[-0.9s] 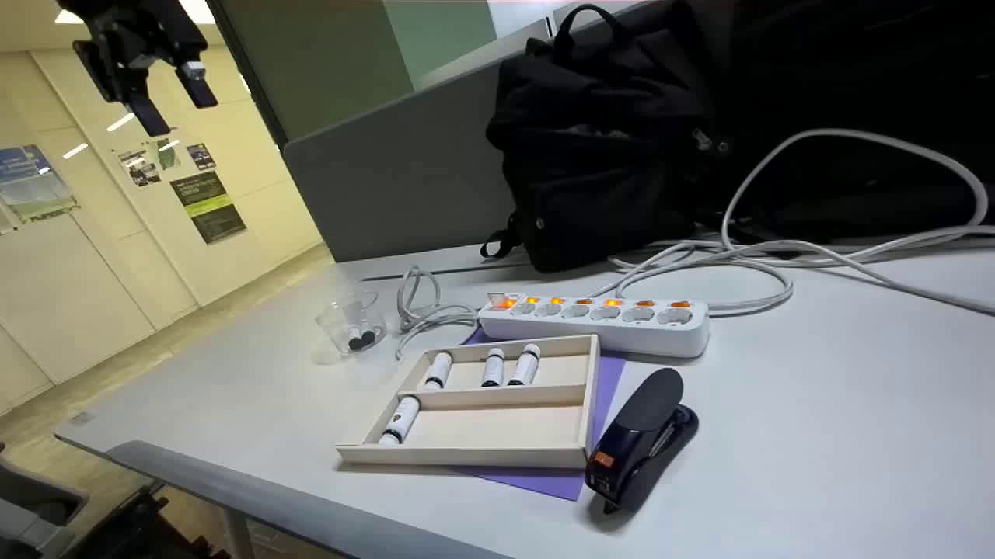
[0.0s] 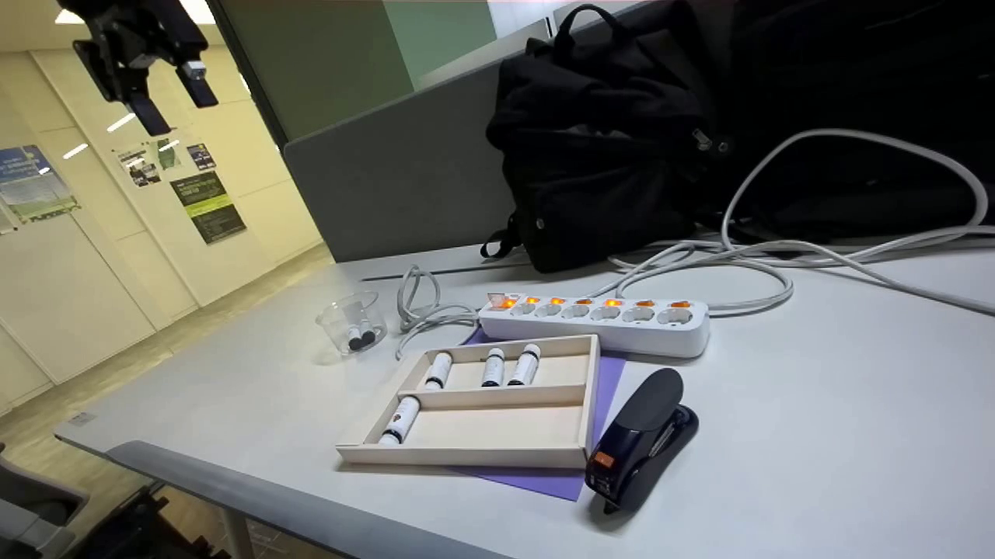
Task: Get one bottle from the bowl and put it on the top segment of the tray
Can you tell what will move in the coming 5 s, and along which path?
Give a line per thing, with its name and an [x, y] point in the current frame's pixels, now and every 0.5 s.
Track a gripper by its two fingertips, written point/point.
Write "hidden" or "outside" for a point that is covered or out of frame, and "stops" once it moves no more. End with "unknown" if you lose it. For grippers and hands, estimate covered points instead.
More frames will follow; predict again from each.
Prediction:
gripper: [208, 105]/[163, 131] [260, 140]/[206, 162] [331, 216]/[275, 230] [328, 212]/[272, 226] [368, 263]/[335, 273] [364, 301]/[358, 303] [354, 316]/[353, 316] [357, 330]/[345, 332] [363, 331]/[335, 335] [355, 335]/[344, 337] [359, 336]/[348, 338]

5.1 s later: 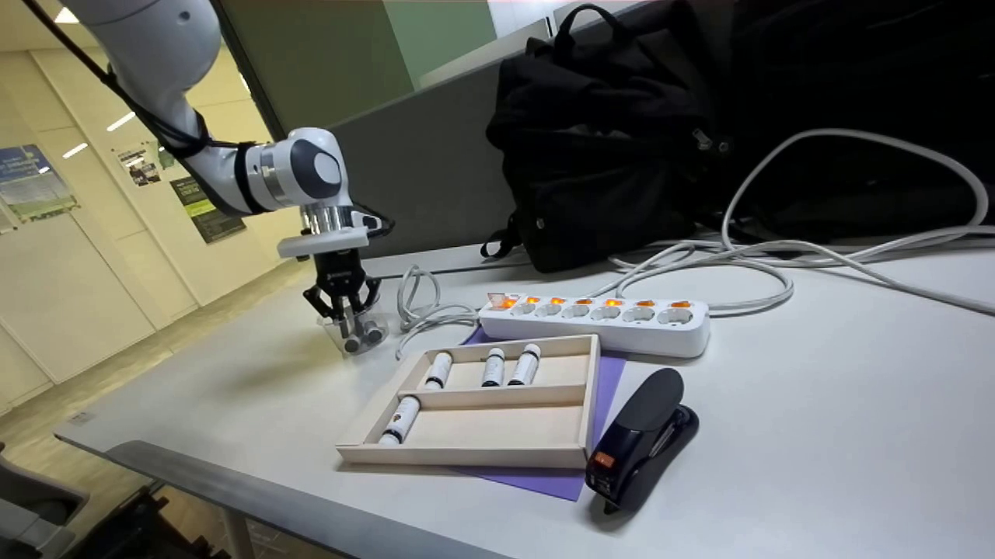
small white bottle with dark cap: [353, 339] [344, 285] [329, 239] [332, 260] [387, 310] [408, 322] [434, 348] [455, 362] [461, 366] [466, 368] [472, 369]
gripper: [359, 335]/[347, 337] [352, 283]/[341, 284] [330, 232]/[319, 232] [334, 257]/[321, 258] [401, 306]/[386, 309] [411, 312]/[396, 316] [438, 336]/[423, 340] [463, 356]/[448, 360] [467, 358]/[452, 361] [472, 362]/[457, 365] [481, 353]/[450, 360]

